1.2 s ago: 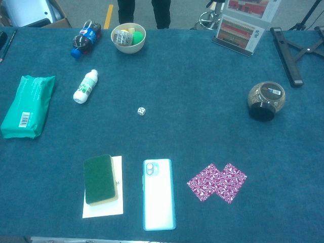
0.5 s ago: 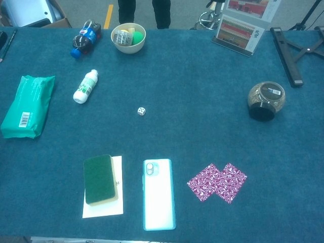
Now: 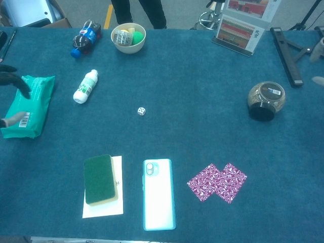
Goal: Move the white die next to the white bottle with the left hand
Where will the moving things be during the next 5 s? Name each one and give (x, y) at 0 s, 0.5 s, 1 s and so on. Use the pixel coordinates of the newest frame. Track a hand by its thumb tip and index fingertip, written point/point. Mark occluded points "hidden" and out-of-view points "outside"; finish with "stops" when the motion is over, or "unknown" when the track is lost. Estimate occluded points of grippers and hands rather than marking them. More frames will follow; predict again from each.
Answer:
left hand: (25, 113)/(28, 98) (73, 118)/(79, 104) (97, 122)/(104, 109) (113, 122)/(119, 111) (125, 120)/(131, 109) (135, 118)/(142, 107) (144, 116)/(153, 105) (142, 112)/(151, 101) (141, 113)/(149, 103) (137, 116)/(144, 106) (139, 117)/(144, 109)
right hand: (312, 79)/(312, 61) (292, 62)/(289, 45) (288, 53)/(285, 35) (292, 51)/(290, 32) (296, 51)/(294, 33) (300, 51)/(298, 34) (305, 52)/(303, 34) (305, 54)/(304, 36) (308, 55)/(308, 37) stops

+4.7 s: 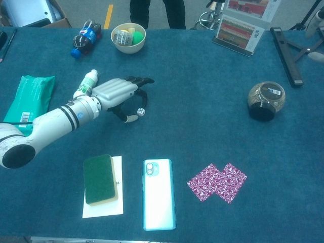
white die: (141, 112) (140, 113) (139, 112) (140, 111) (122, 92) (102, 88) (103, 77) (107, 76) (103, 80) stops
left hand: (138, 117)/(144, 108) (139, 117)/(144, 110) (140, 116)/(143, 110) (141, 115)/(143, 108) (124, 96)/(125, 88) (104, 93)/(104, 85) (87, 70)/(91, 45) (72, 61)/(78, 27) (57, 76)/(62, 51) outside outside
right hand: (308, 55)/(308, 37) (310, 54)/(310, 37) (310, 55)/(310, 37) (311, 53)/(310, 37) (314, 54)/(314, 38) (315, 56)/(315, 40) (315, 57)/(315, 41) (313, 60)/(314, 42) (320, 59)/(320, 42) outside outside

